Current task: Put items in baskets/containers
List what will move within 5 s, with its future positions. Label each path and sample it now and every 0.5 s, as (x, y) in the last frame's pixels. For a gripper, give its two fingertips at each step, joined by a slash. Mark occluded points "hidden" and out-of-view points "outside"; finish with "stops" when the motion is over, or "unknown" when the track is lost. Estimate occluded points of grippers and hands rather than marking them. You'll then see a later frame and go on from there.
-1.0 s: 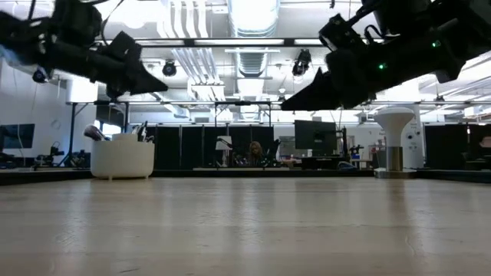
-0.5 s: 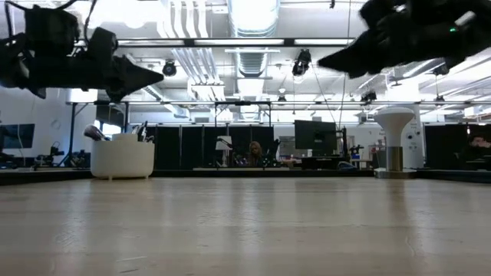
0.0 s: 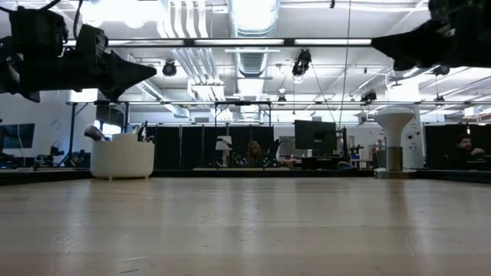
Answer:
robot's left gripper: (154, 71)/(154, 71) (153, 73)/(153, 73) (153, 73)/(153, 73) (153, 78)/(153, 78) (145, 77)/(145, 77) (133, 83)/(133, 83) (132, 95)/(132, 95) stops
robot's right gripper: (370, 41)/(370, 41) (386, 35)/(386, 35) (382, 41)/(382, 41) (379, 52)/(379, 52) (378, 53)/(378, 53) (377, 55)/(377, 55) (375, 66)/(375, 66) stops

